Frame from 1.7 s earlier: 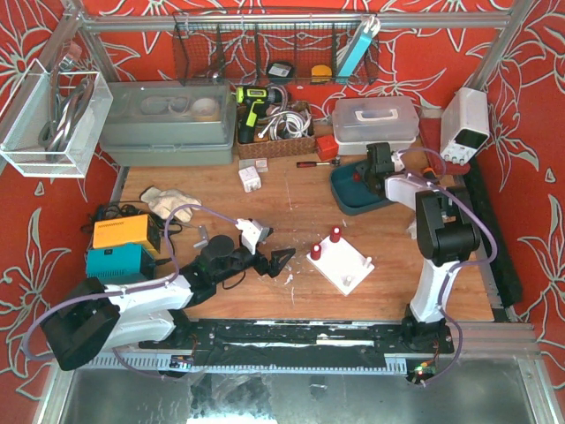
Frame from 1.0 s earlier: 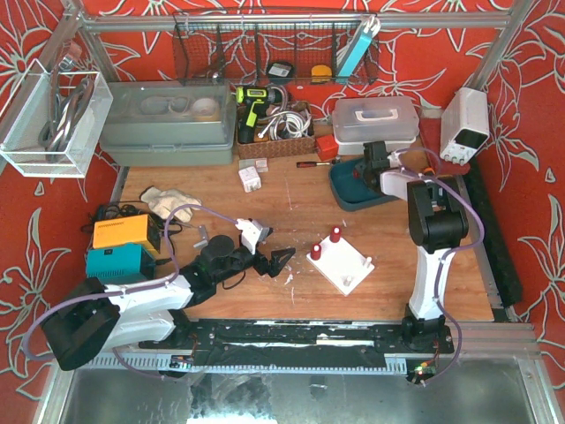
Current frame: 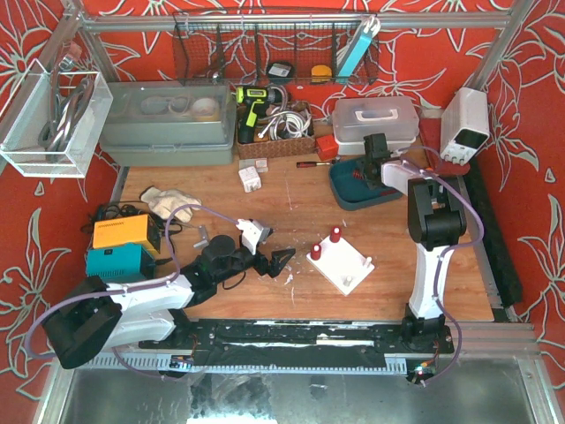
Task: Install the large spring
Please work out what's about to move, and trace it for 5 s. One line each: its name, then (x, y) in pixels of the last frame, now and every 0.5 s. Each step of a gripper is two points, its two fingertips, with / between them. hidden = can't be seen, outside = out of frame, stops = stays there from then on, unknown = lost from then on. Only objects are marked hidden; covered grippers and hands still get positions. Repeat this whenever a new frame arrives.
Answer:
large red spring: (358, 175) (358, 176) (357, 176) hidden hidden hidden hidden hidden (338, 185) (316, 210) (295, 228)
robot's left gripper: (273, 231)/(294, 251) (273, 231)/(294, 251) (273, 231)/(294, 250) (274, 231)/(295, 251) (274, 232)/(295, 252) (274, 232)/(295, 252) (274, 232)/(295, 252) (273, 230)/(291, 246) (278, 235)/(292, 248) (280, 237)/(296, 251) (282, 238)/(297, 253)
robot's right gripper: (364, 167)/(370, 179) (367, 172)/(370, 178) (356, 153)/(370, 152) (353, 182)/(361, 172) (352, 181)/(358, 171) (349, 182)/(355, 173) (350, 181)/(354, 174) (345, 165)/(353, 160) (333, 184)/(342, 185) (314, 211)/(322, 213) (286, 225)/(294, 226)

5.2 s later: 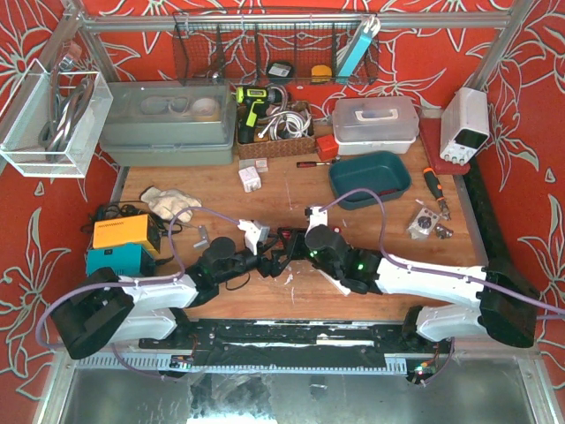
large red spring: (286, 234) (283, 239) (284, 247) (283, 255) (285, 256) (306, 251) (367, 234) hidden hidden hidden hidden
robot's left gripper: (282, 238)/(297, 252) (289, 244)/(295, 251) (293, 249)/(297, 257) (291, 255)/(295, 264) (292, 256)/(296, 266) (285, 240)/(301, 266) (265, 226)/(292, 240) (255, 223)/(283, 234) (256, 223)/(284, 235) (256, 223)/(284, 235) (264, 224)/(291, 238)
robot's right gripper: (279, 230)/(287, 230) (276, 238)/(285, 237) (281, 244)/(290, 241) (284, 242)/(299, 239) (276, 250)/(290, 246) (293, 241)/(301, 237) (363, 234)/(373, 233) (369, 247)/(380, 247) (367, 246)/(377, 246) (365, 246)/(379, 248) (354, 232)/(383, 234)

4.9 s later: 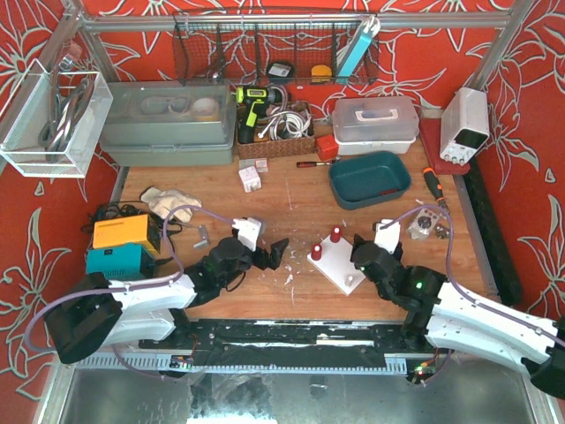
large red spring: (388, 192) (388, 192) hidden (388, 192) hidden hidden hidden (373, 181) (374, 180) (373, 181) (365, 178)
teal plastic tray: (370, 180) (370, 180) (370, 180) (370, 180) (370, 180) (367, 178) (356, 179) stops
robot's left gripper: (260, 226)/(288, 240) (275, 211)/(303, 224) (254, 225)/(282, 228) (242, 220)/(275, 226) (244, 217)/(277, 227) (245, 215)/(278, 225) (245, 215)/(278, 225) (244, 215)/(277, 225) stops
robot's right gripper: (356, 235)/(382, 237) (357, 209)/(393, 213) (354, 167)/(376, 175) (364, 177)/(377, 184) (377, 186)/(391, 195) (376, 194)/(385, 199) (379, 190)/(382, 191) (375, 175)/(388, 177) (368, 168)/(379, 170) (367, 175)/(379, 178) (361, 175)/(371, 178)

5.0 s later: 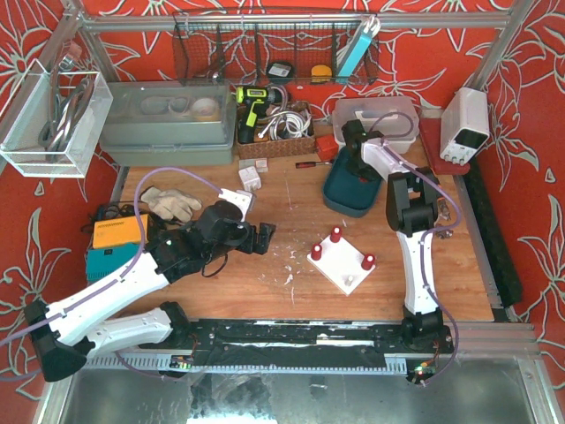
large red spring: (365, 178) (362, 177) hidden (347, 218) (336, 220) (330, 222) (333, 220) (332, 221) (334, 224) (324, 230) (321, 231)
robot's left gripper: (241, 217)/(274, 227) (242, 217)/(275, 224) (257, 231)/(277, 236) (287, 248)/(305, 259) (308, 242)/(328, 255) (321, 233)/(338, 243) (323, 230)/(336, 237) (322, 231)/(331, 237) (290, 222)/(307, 232) (306, 224)/(321, 235) (313, 228)/(327, 236)
robot's right gripper: (361, 175)/(370, 178) (360, 167)/(369, 171) (349, 182)/(358, 185) (345, 218)/(351, 223) (331, 218)/(337, 223) (322, 221)/(327, 226) (323, 220)/(328, 225) (322, 221)/(328, 225) (324, 228)/(333, 222) (317, 237)/(323, 228) (315, 238)/(321, 228)

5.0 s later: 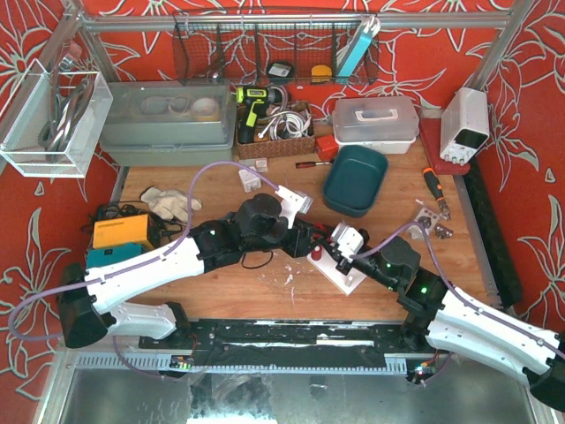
large red spring: (320, 231) (318, 233) (316, 233) (315, 233) (300, 212) (328, 263) hidden hidden hidden hidden (349, 281)
robot's left gripper: (313, 228)/(326, 236) (312, 229)/(324, 236) (313, 232)/(323, 237) (313, 233)/(320, 237) (294, 209)/(303, 214) (323, 266)/(328, 276) (350, 271)/(354, 282) (350, 270)/(354, 281) (350, 269)/(356, 284) (338, 241)/(353, 264) (243, 195)/(274, 208)
robot's right gripper: (315, 238)/(321, 228) (312, 238)/(318, 228) (311, 240)/(318, 229) (310, 242)/(317, 230) (337, 232)/(370, 219) (360, 202)/(393, 206) (369, 196)/(401, 204) (370, 203)/(402, 211) (371, 201)/(402, 209) (374, 202)/(405, 208) (387, 209)/(421, 209)

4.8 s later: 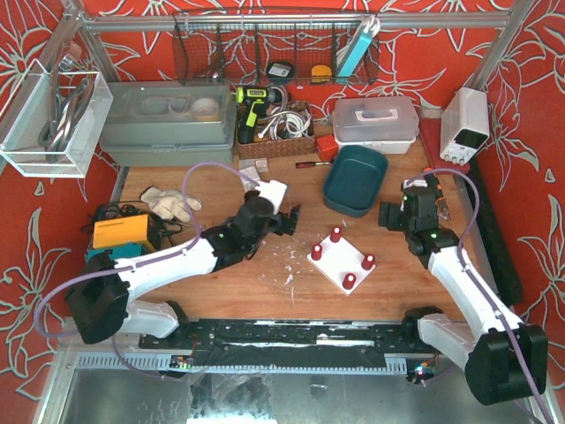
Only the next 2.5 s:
robot's left gripper: (268, 193)/(300, 206) (205, 193)/(237, 198) (192, 205)/(224, 208) (185, 206)/(218, 207) stops

